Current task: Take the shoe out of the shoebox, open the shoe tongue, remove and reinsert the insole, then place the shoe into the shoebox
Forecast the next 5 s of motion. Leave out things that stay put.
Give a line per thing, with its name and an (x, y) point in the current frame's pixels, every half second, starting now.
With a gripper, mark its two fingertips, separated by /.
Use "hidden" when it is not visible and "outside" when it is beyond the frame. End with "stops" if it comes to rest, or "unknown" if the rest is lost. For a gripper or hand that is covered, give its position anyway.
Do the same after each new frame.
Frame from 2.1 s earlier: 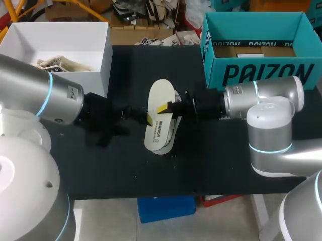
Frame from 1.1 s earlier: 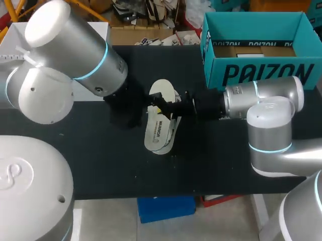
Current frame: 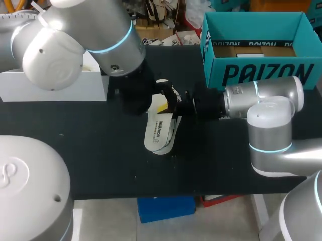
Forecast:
robot's left gripper: (173, 110)/(144, 114) (171, 110)/(141, 114) (171, 97)/(143, 101) (173, 78)/(146, 81) (174, 65)/(148, 69) (176, 63)/(150, 68) (176, 74)/(150, 79) (175, 94)/(148, 97) (174, 115)/(144, 118) (171, 122)/(141, 125) (162, 114)/(136, 122)

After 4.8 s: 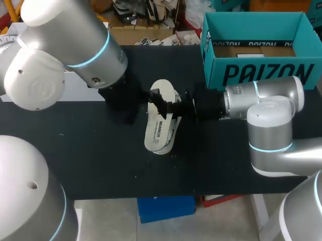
white insole: (160, 114) (160, 114) (160, 114) (160, 114) (160, 114) (160, 114) (160, 114) (160, 115) (159, 115) (149, 118) (129, 124)
robot's left gripper: (165, 117)/(137, 123) (156, 108)/(133, 119) (150, 107)/(134, 121) (146, 110)/(136, 126) (143, 110)/(142, 127) (149, 114)/(150, 125) (154, 117)/(155, 124) (159, 118)/(160, 121) (160, 118)/(160, 119) (151, 121)/(150, 122) (124, 125)/(124, 126)
robot's right gripper: (157, 112)/(157, 113) (157, 112)/(157, 113) (157, 112)/(157, 113) (157, 112)/(157, 113) (157, 112)/(157, 113) (157, 112)/(157, 113) (157, 112)/(157, 113) (157, 112)/(157, 113) (157, 111)/(157, 113) (155, 101)/(163, 116) (161, 100)/(175, 117)

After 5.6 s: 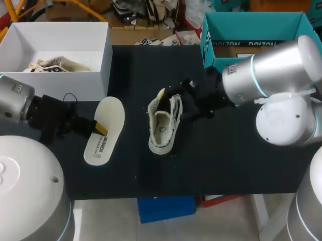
robot's right gripper: (160, 100)/(178, 117) (157, 104)/(178, 117) (149, 110)/(173, 111) (148, 112)/(171, 105) (145, 114)/(169, 101) (147, 115)/(168, 98) (144, 127)/(158, 104) (144, 133)/(155, 109) (150, 132)/(159, 107) (153, 132)/(160, 108) (160, 125)/(165, 105)

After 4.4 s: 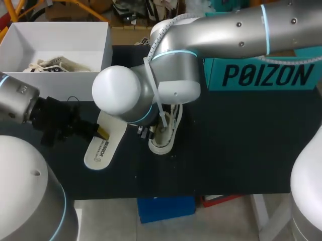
canvas sneaker: (165, 120) (165, 120) (165, 120) (165, 120) (165, 120) (165, 120) (164, 117) (163, 115) stops
robot's right gripper: (153, 132)/(159, 108) (159, 127)/(164, 105) (165, 116)/(166, 111) (166, 112)/(166, 112) (161, 102)/(161, 102) (161, 94)/(161, 94) (162, 88)/(162, 88) (160, 86)/(160, 86) (157, 87)/(157, 87) (157, 85)/(157, 85) (155, 82)/(155, 82)

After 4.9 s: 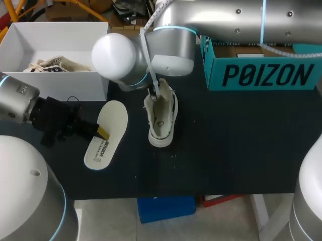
robot's right gripper: (156, 82)/(156, 82) (152, 86)/(152, 86) (154, 87)/(154, 87) (157, 90)/(156, 85) (158, 97)/(159, 74) (152, 97)/(161, 72) (156, 103)/(173, 81) (163, 117)/(184, 97) (171, 129)/(195, 110) (181, 136)/(205, 118) (185, 136)/(209, 118)

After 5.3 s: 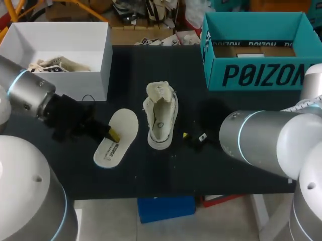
white insole: (117, 138) (133, 138) (144, 135) (149, 130) (153, 127) (156, 124) (158, 122) (160, 124) (159, 125) (160, 123) (160, 120)
robot's left gripper: (118, 141)/(117, 142) (134, 141)/(133, 142) (145, 137)/(144, 138) (150, 132)/(150, 133) (153, 130)/(152, 131) (156, 127)/(155, 128) (158, 125)/(157, 126) (160, 124)/(155, 129) (155, 132)/(151, 136) (155, 130)/(154, 131) (154, 128)/(153, 129)

